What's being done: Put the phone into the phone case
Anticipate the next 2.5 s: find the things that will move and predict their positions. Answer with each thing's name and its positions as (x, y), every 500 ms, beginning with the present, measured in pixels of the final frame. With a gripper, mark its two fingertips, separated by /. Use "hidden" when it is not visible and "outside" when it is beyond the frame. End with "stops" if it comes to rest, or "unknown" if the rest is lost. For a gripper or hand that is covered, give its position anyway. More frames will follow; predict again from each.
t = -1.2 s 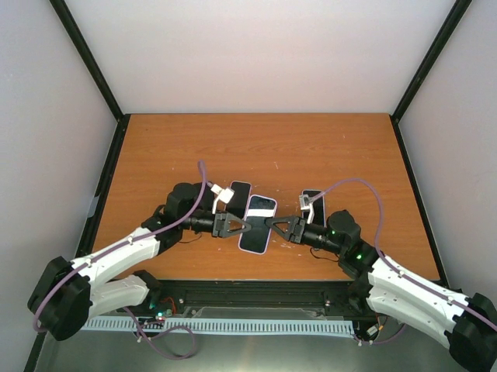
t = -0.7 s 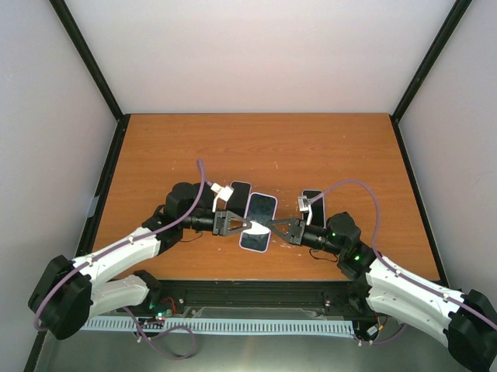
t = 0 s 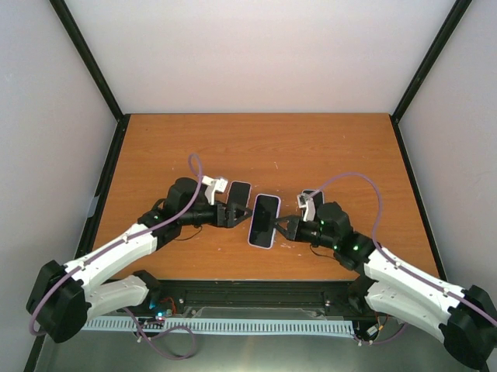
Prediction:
phone in lavender case: (264, 221) (270, 212) stops
robot's left gripper: (236, 210)/(252, 213) (222, 205)/(242, 208) (220, 205)/(240, 209) (212, 204)/(235, 204) (205, 187)/(229, 186) (198, 180)/(220, 180)
robot's right gripper: (272, 221)/(274, 222) (278, 211)/(280, 212) (275, 207)/(279, 209) (276, 196)/(295, 203) (301, 191)/(324, 194) (310, 191)/(331, 194)

